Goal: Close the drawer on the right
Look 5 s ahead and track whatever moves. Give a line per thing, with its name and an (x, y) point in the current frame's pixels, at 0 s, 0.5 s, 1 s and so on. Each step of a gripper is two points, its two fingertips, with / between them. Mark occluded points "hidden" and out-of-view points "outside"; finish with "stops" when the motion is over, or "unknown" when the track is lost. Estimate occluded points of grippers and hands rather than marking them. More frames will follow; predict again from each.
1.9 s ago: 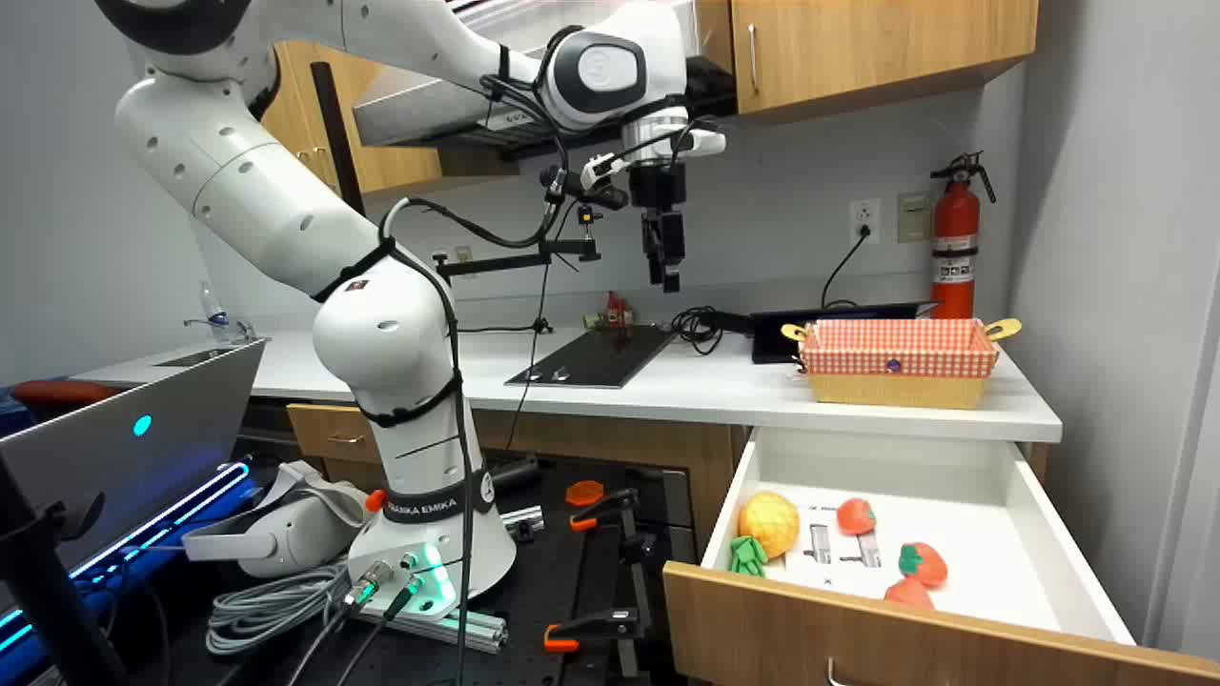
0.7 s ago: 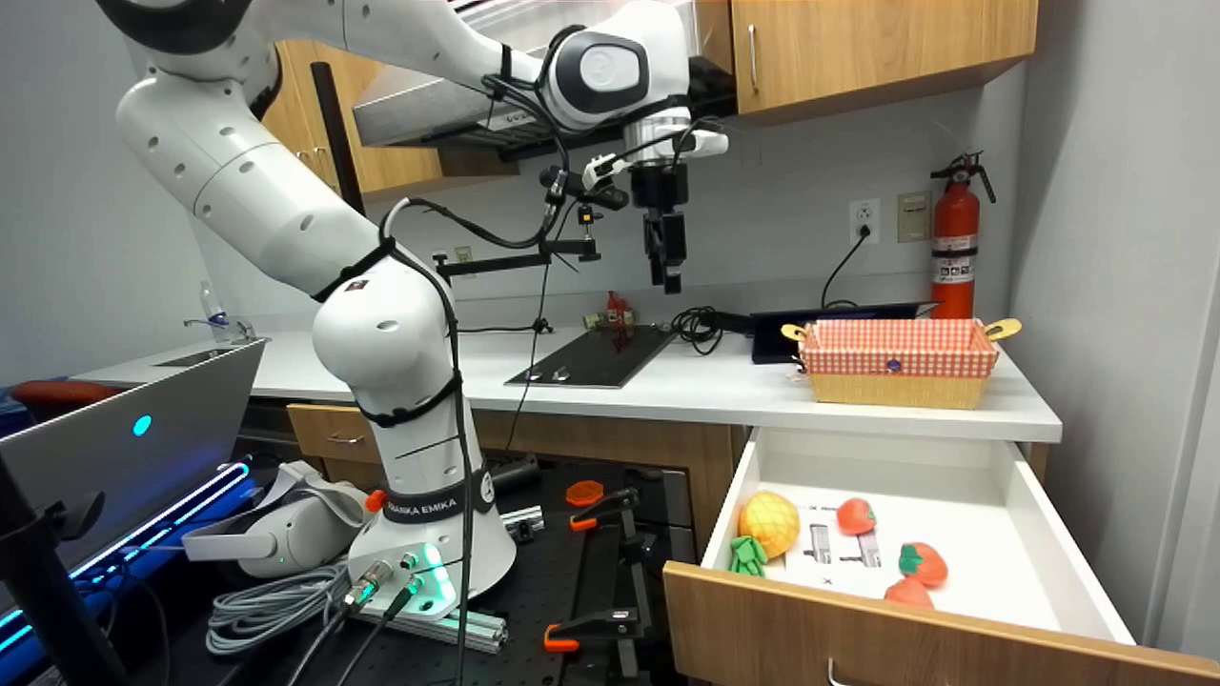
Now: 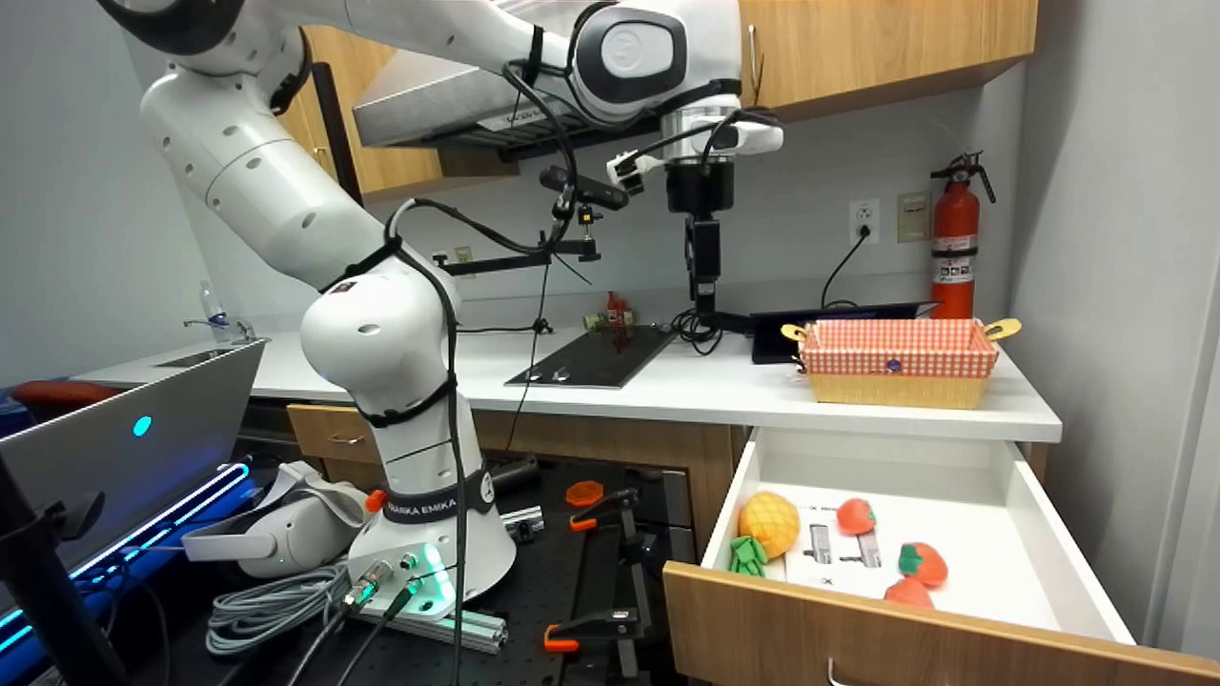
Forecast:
gripper: (707, 312)/(700, 300) (748, 362)/(747, 340) (792, 435)/(797, 399) (876, 531)/(876, 478) (919, 602)/(913, 540) (915, 646)/(909, 580) outside/(904, 616) outside/(911, 652) (943, 679)/(942, 673) (946, 652)/(946, 652) (934, 633)/(934, 633)

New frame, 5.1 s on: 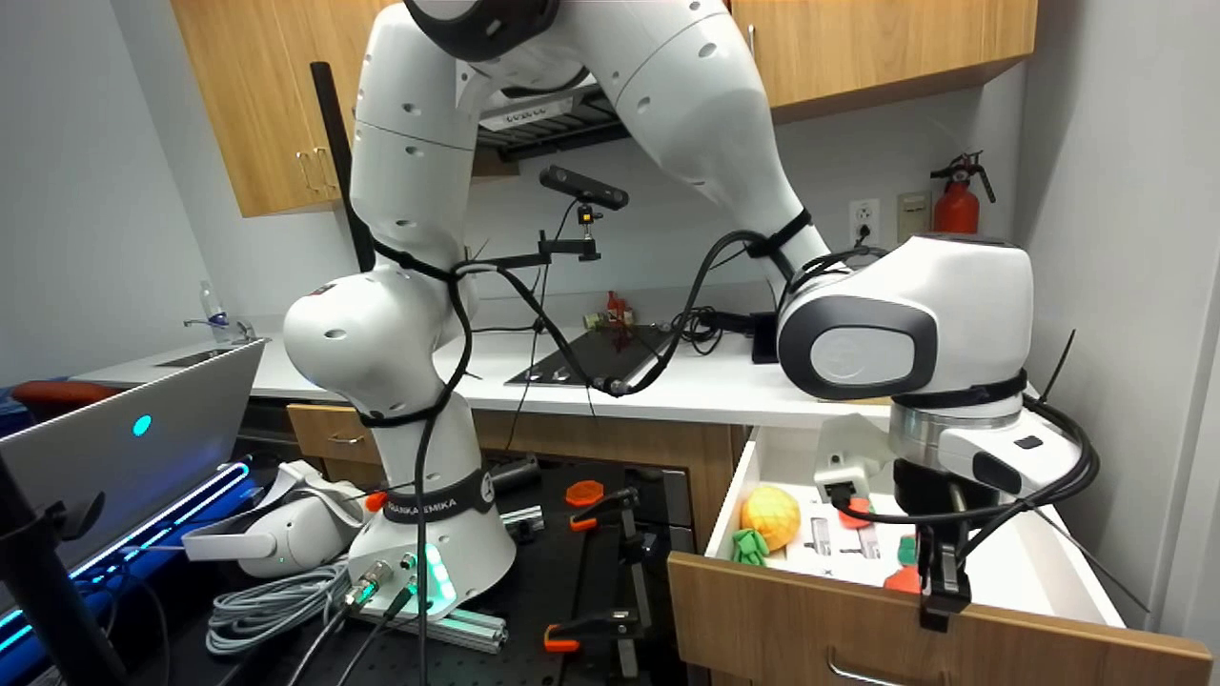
wooden drawer with metal handle: (907, 581) (906, 567) (903, 544) (899, 526) (896, 509) (894, 500) (892, 491) stops
gripper: (933, 627)/(933, 626) (925, 584)/(925, 583) (920, 542)/(919, 541) (921, 515)/(921, 515) (916, 485)/(916, 484) (912, 465)/(912, 464) (915, 460)/(915, 460) (916, 458)/(916, 458) (920, 456)/(919, 456) (937, 451)/(937, 451) (938, 443)/(937, 443)

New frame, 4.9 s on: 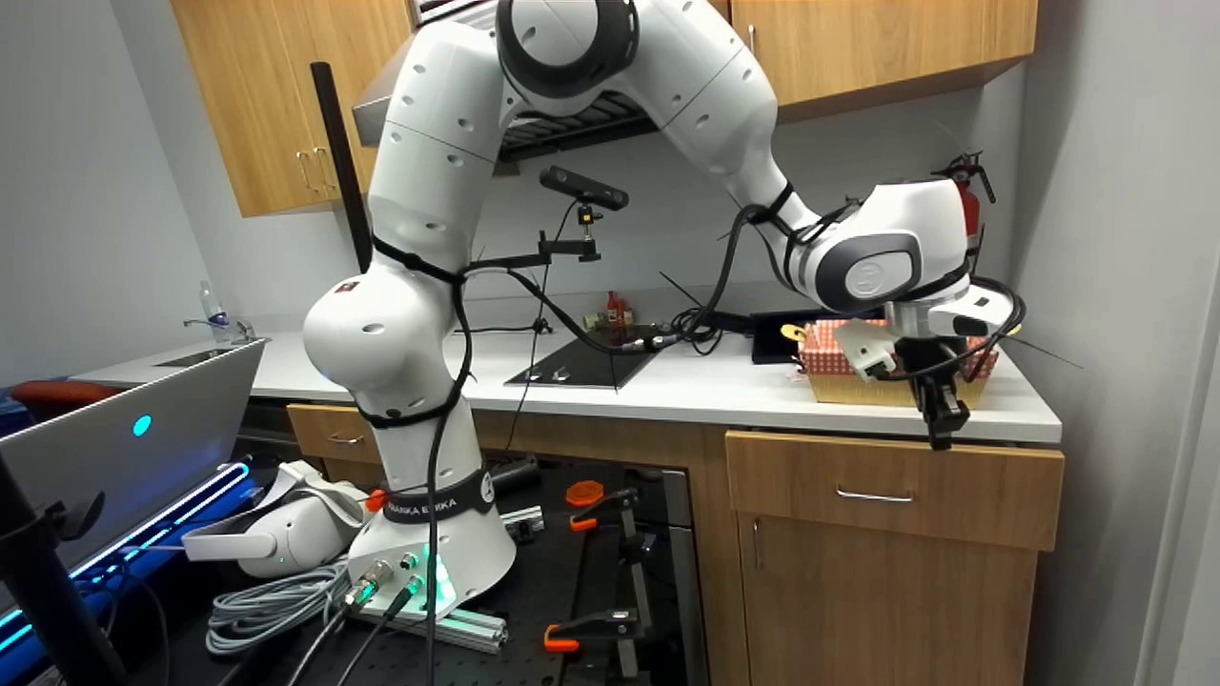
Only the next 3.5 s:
gripper: (941, 447)/(941, 446) (908, 422)/(907, 421) (861, 402)/(861, 401) (842, 392)/(838, 388) (852, 388)/(823, 370) (859, 376)/(814, 353) stops

